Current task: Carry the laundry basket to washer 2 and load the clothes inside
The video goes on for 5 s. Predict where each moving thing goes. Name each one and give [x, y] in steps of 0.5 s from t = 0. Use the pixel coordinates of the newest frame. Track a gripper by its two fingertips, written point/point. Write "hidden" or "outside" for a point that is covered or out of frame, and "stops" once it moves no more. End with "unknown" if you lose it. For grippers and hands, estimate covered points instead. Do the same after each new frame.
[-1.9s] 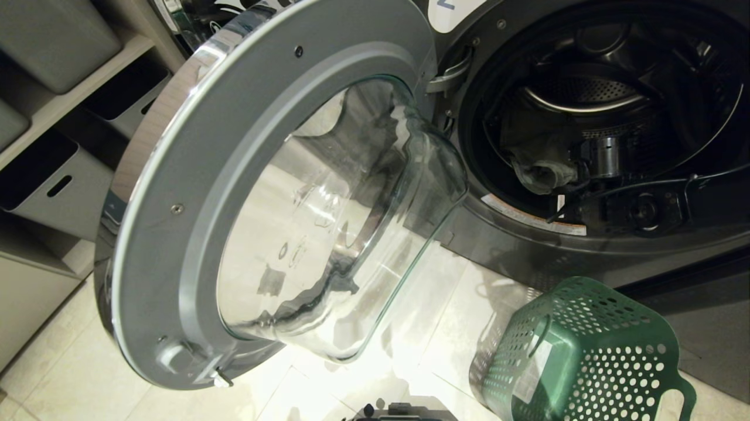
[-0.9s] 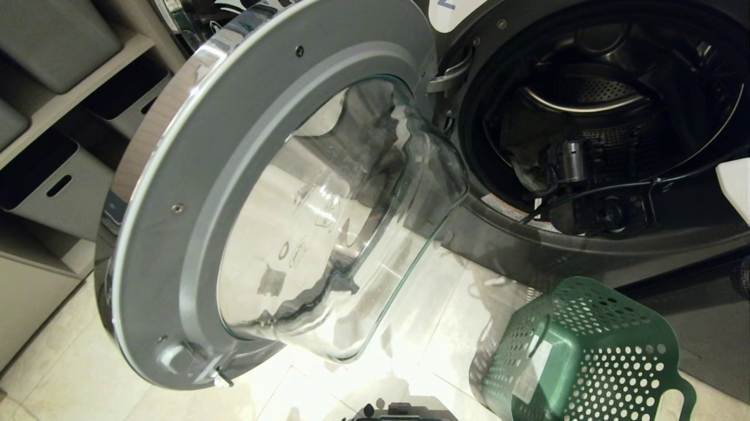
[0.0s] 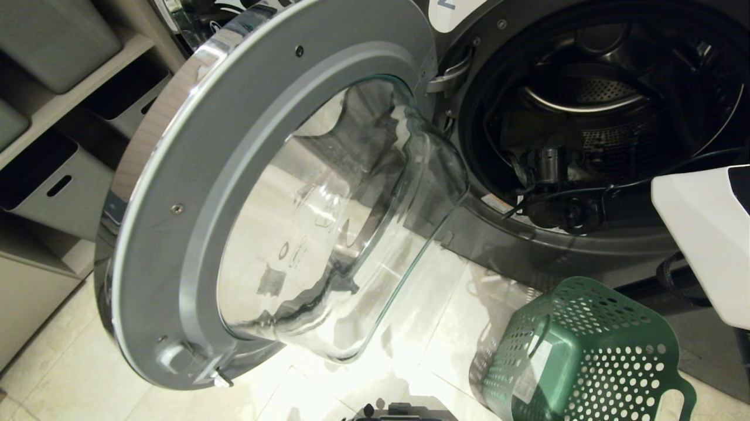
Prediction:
robot's right gripper: [545, 195]/[546, 195] [543, 184]/[544, 184] [552, 160]/[553, 160] [570, 141]/[572, 141] [580, 131]/[582, 131] [574, 124]/[577, 123] [565, 159]/[567, 159] [584, 164]/[586, 164] [613, 172]/[616, 172] [634, 192]/[637, 191] [626, 339]/[628, 337]

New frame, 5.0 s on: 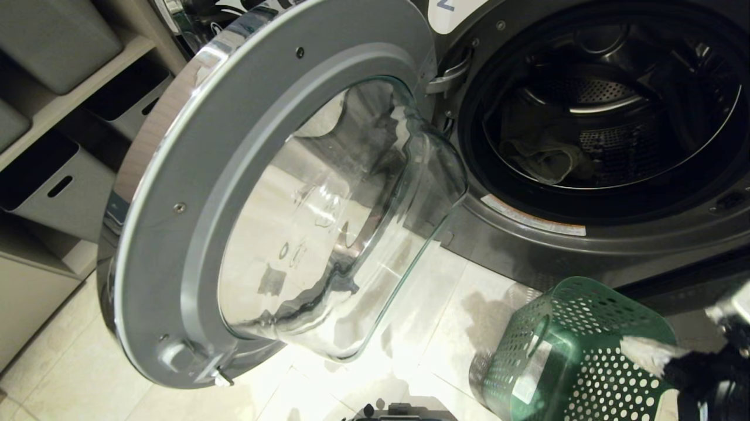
olive green garment: [544, 145] [544, 145] [544, 145] [544, 145] [543, 146] [542, 148] [542, 149] [531, 166] [520, 189] [509, 209] [506, 221]
round glass washer door with chrome rim: [280, 194] [281, 194] [281, 194] [281, 194] [282, 194] [284, 195] [285, 195] [300, 208] [314, 226] [325, 242] [329, 250]
robot's right gripper: [626, 339]/[628, 337] outside outside outside outside stops

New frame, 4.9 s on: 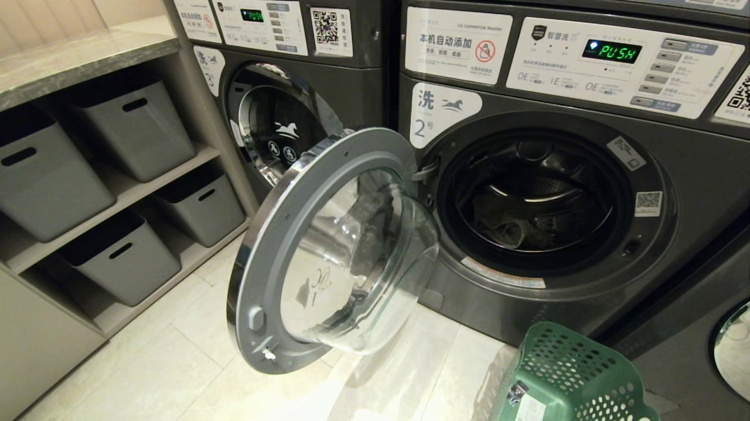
round glass washer door with chrome rim: [329, 250] [329, 250] [329, 250] [329, 250] [329, 250] [329, 250] [347, 259] [418, 274] [488, 270] [534, 245] [541, 234]
robot's left gripper: outside outside outside outside [129, 196]/[130, 194] [228, 211]/[229, 210] [282, 229]/[283, 228] [366, 243]/[368, 242] [318, 222]/[319, 221] [173, 248]/[175, 247] [81, 326]/[83, 325]

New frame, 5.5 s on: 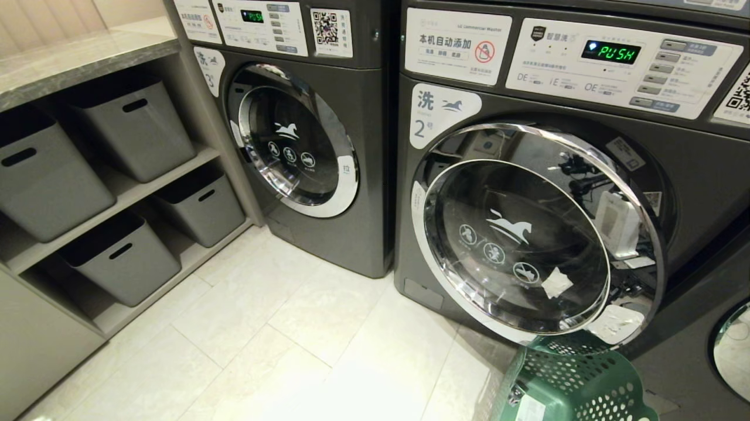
round glass washer door with chrome rim: [538, 237] [526, 252] [510, 265] [489, 274] [481, 278] [473, 282] [471, 283] [472, 283] [477, 281] [493, 272] [517, 259]
robot's left gripper: [28, 415]/[32, 415] outside outside outside [64, 352]/[67, 353] [76, 365]/[79, 366] [76, 379]/[79, 379] outside outside stops
robot's right gripper: outside outside outside [565, 419]/[564, 414] [426, 334]/[427, 331] [488, 333]/[490, 329] [461, 343]/[463, 339] [466, 325]/[468, 322] [488, 319]/[490, 317] [515, 300]/[517, 298] [556, 280]/[558, 278]

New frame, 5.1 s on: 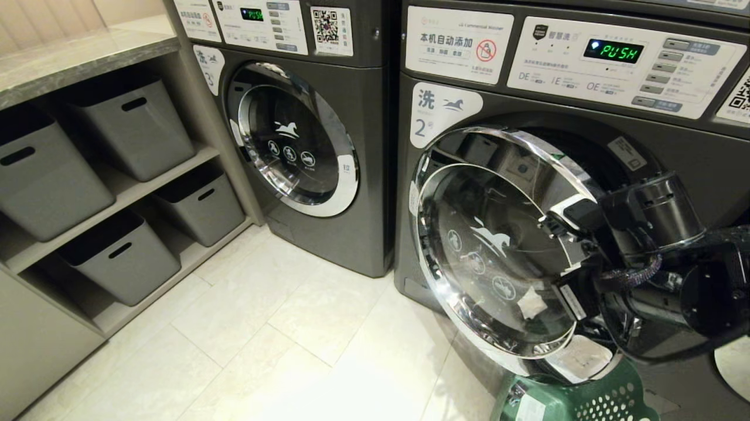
round glass washer door with chrome rim: [524, 255] [542, 233] [545, 225] [546, 219] [546, 213] [545, 207] [544, 202] stops
robot's right gripper: [564, 270]/[566, 269] [610, 253]/[612, 253] [646, 274]/[649, 274] [656, 277]/[659, 278] [631, 276]/[633, 276] [618, 262]/[619, 262] [616, 252]/[618, 253] [627, 271]/[629, 271] [654, 279]/[656, 279] [656, 147]/[658, 146] [639, 80]/[641, 80]

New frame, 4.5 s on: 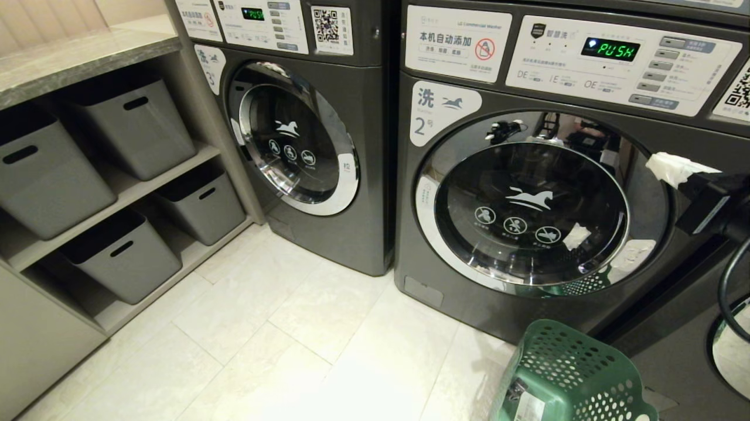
robot's right gripper: [656, 152]/[658, 152] [641, 78]/[643, 78] [649, 101]/[651, 102] [676, 89]/[679, 90] [670, 89]/[673, 89] [667, 67]/[669, 67] [656, 73]/[658, 73] [650, 73]/[652, 73] [649, 79]/[652, 80] [648, 75]/[650, 76] [657, 97]/[660, 97]

